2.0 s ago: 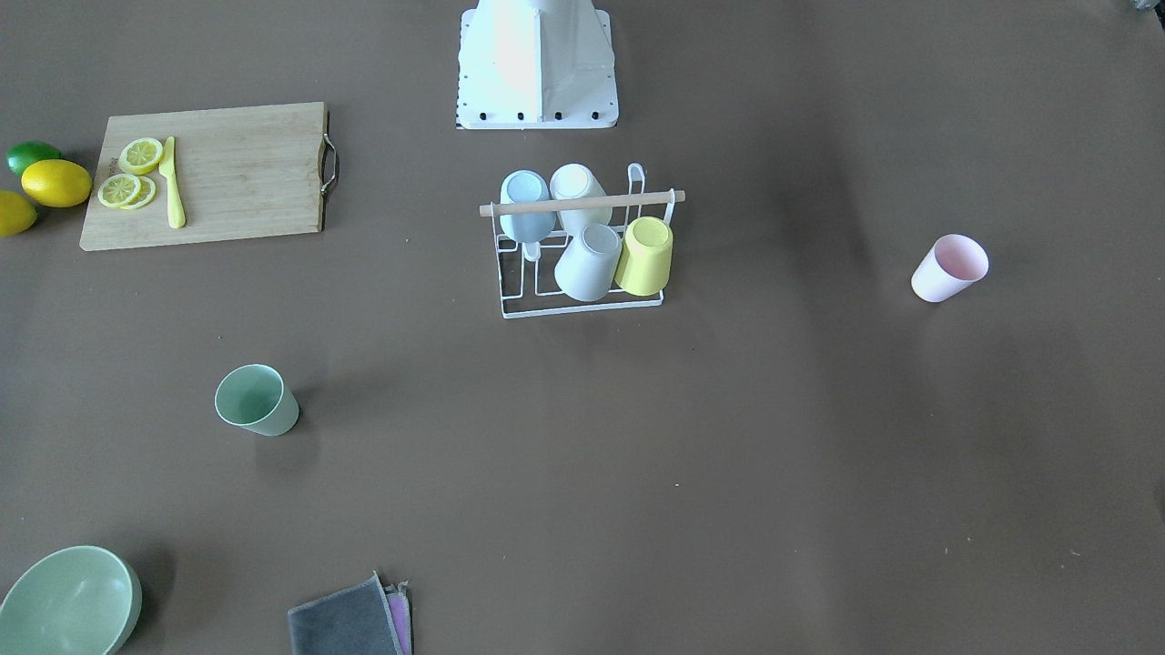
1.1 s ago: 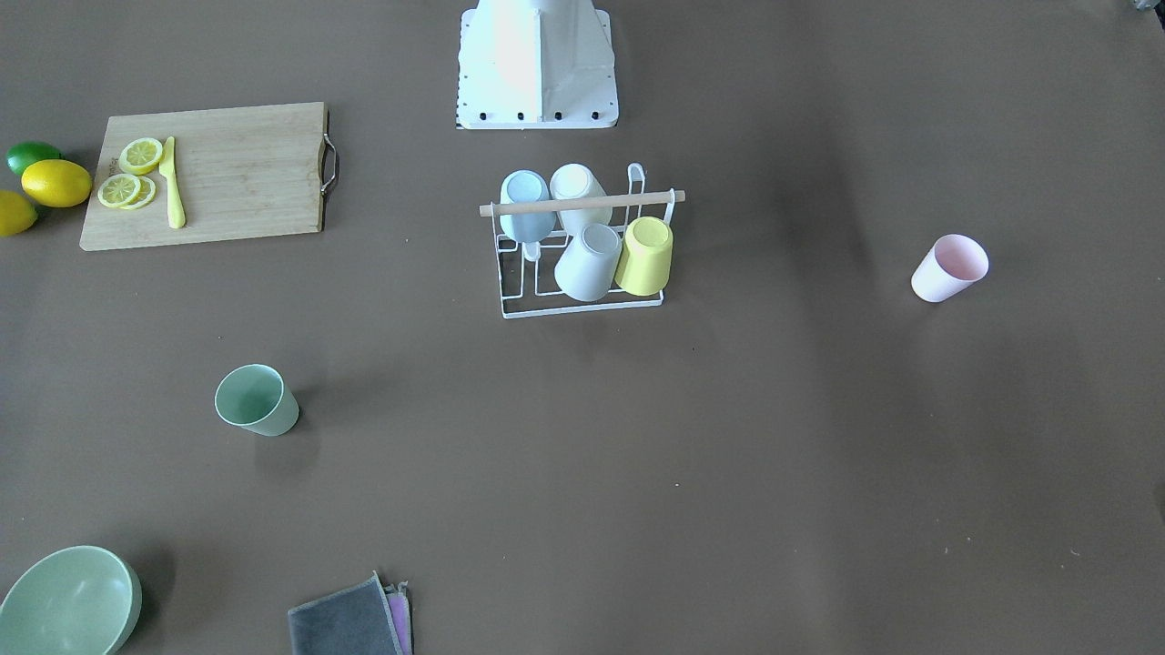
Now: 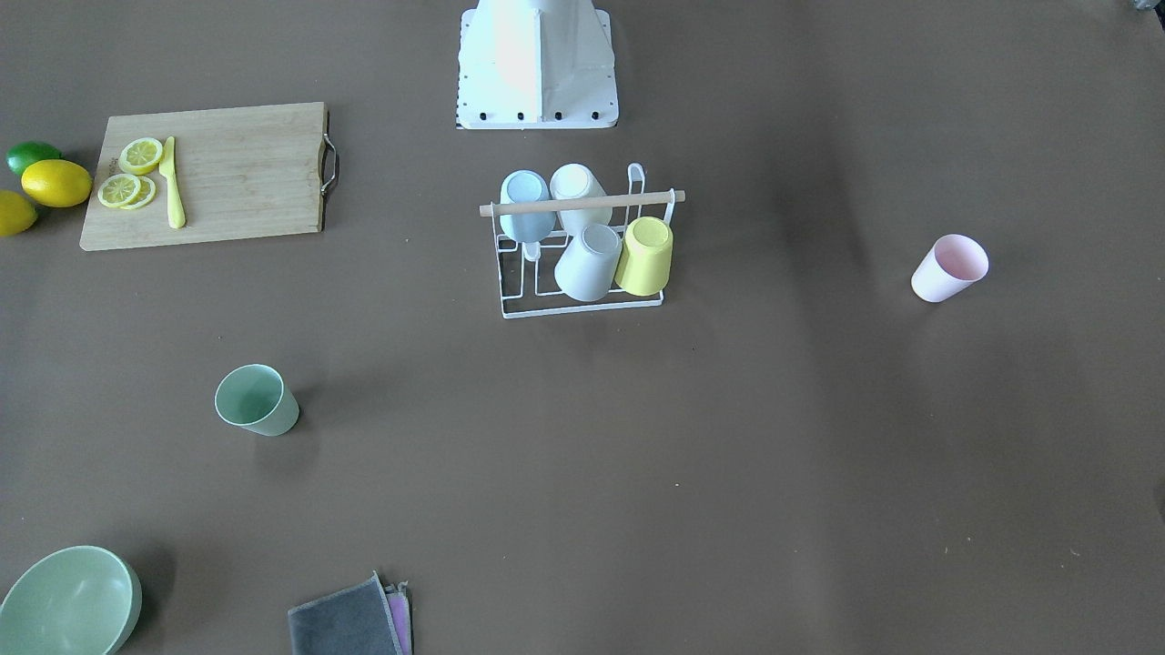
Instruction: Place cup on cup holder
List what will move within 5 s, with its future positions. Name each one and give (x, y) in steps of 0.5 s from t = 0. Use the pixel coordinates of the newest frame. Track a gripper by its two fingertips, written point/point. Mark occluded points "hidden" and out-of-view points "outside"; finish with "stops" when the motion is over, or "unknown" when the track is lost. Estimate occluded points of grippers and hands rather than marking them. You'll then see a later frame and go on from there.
robot's left gripper: outside outside outside outside outside/(1127, 262) (1145, 307)/(1065, 299) (1139, 322)/(1056, 306) (1085, 331)/(1006, 308) (1022, 338)/(951, 312) (994, 318)/(937, 280) (984, 303)/(934, 262)
robot's right gripper: outside outside outside outside outside (142, 364)/(51, 382) (200, 445)/(108, 459) (247, 490)/(159, 500) (285, 483)/(205, 493) (281, 479)/(205, 489) (278, 460)/(205, 466)

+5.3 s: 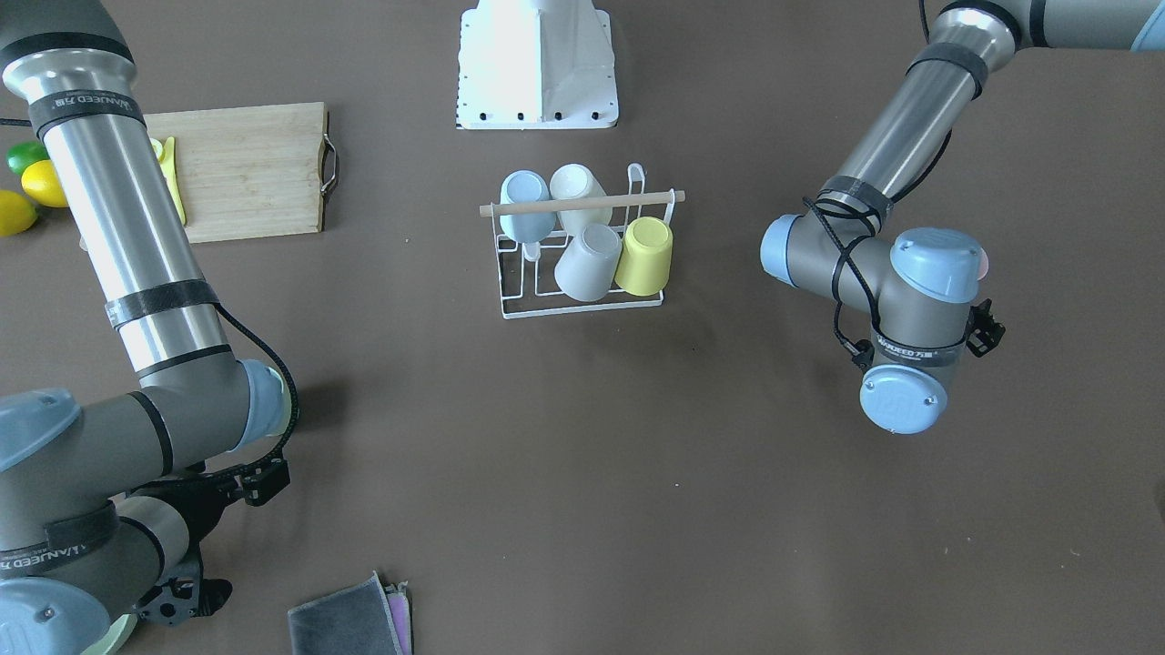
pink cup: (948, 267) (948, 267) (950, 266) (953, 263) (954, 260) (962, 262) (959, 278) (933, 307) (878, 265) (813, 197) (748, 143)
mint green cup: (257, 400) hidden hidden hidden hidden hidden hidden (251, 409) (275, 439) (308, 479) (349, 500)
robot's left gripper: (974, 298)/(927, 256) (966, 289)/(921, 248) (977, 276)/(930, 236) (985, 270)/(938, 231) (983, 265)/(940, 228) (983, 264)/(950, 234) (1013, 279)/(973, 247) (980, 316)/(935, 279) (906, 310)/(861, 274) (846, 228)/(796, 206) (765, 175)/(715, 156)
robot's right gripper: (282, 448)/(211, 451) (302, 433)/(231, 434) (305, 424)/(236, 427) (298, 412)/(229, 416) (300, 406)/(232, 410) (298, 405)/(240, 407) (301, 405)/(249, 405) (320, 423)/(263, 429) (300, 451)/(239, 472) (345, 478)/(282, 507) (395, 490)/(337, 532)

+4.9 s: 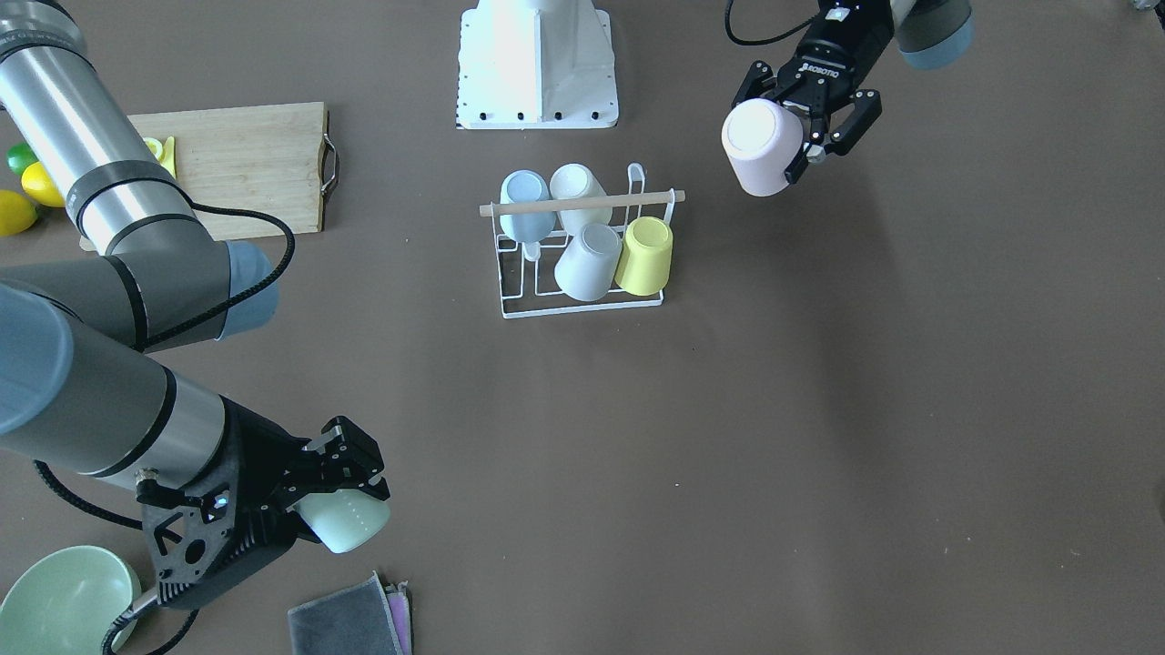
pink cup: (763, 146) (699, 135) (653, 128) (647, 132) (645, 138) (642, 144) (637, 173) (635, 189) stops
mint green cup: (333, 509) (404, 470) (479, 418) (543, 346) (538, 303) (533, 260) (541, 253) stops
robot's left gripper: (786, 181)/(735, 162) (702, 162)/(656, 142) (664, 156)/(622, 135) (667, 163)/(624, 144) (664, 170)/(621, 152) (657, 173)/(613, 154) (667, 171)/(608, 147) (710, 158)/(646, 133) (802, 236)/(729, 214) (976, 332)/(888, 305) outside/(1074, 339)
robot's right gripper: (385, 494)/(327, 533) (440, 467)/(383, 525) (534, 407)/(489, 467) (586, 305)/(556, 364) (567, 231)/(546, 291) (555, 220)/(538, 276) (567, 236)/(550, 291) (581, 228)/(565, 283) (584, 222)/(568, 276) (577, 223)/(562, 276) (568, 222)/(553, 275)

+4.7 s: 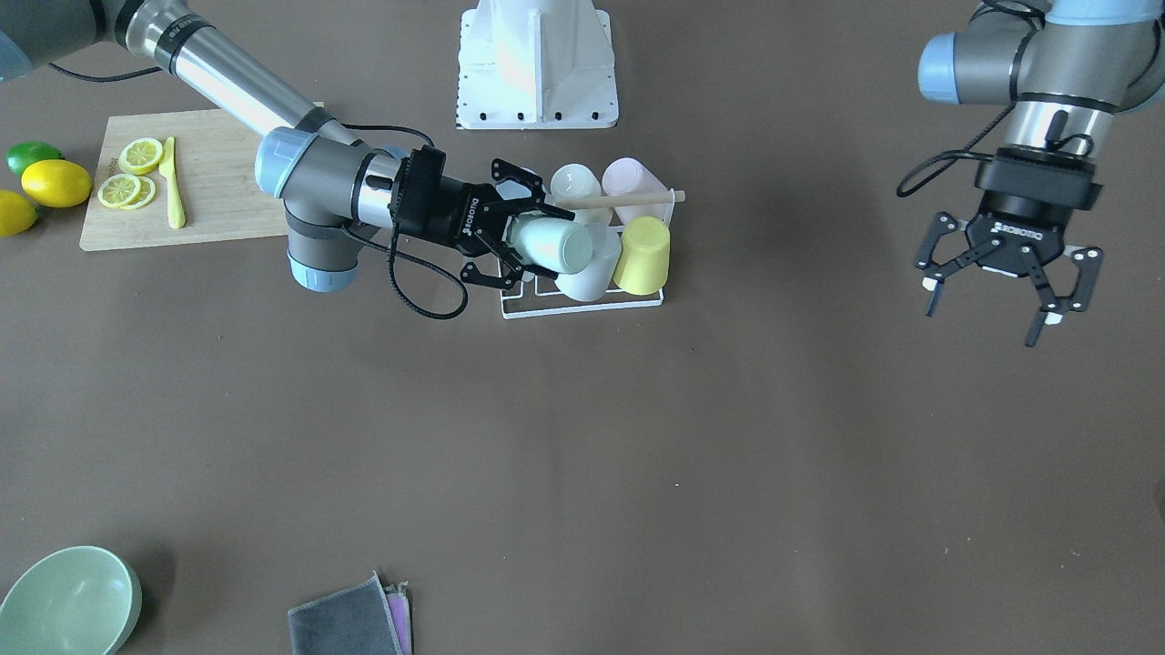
mint green cup: (552, 244) (541, 253) (531, 263) stops
robot's left gripper: (1073, 358)/(979, 330) outside/(1140, 333) outside outside outside outside outside outside outside stops
robot's right gripper: (574, 223)/(559, 276) (562, 221)/(547, 274) (557, 215)/(539, 276) (536, 203)/(513, 280) (437, 338)/(380, 416) (354, 425)/(272, 480) (246, 365)/(155, 388) (58, 347)/outside outside outside outside

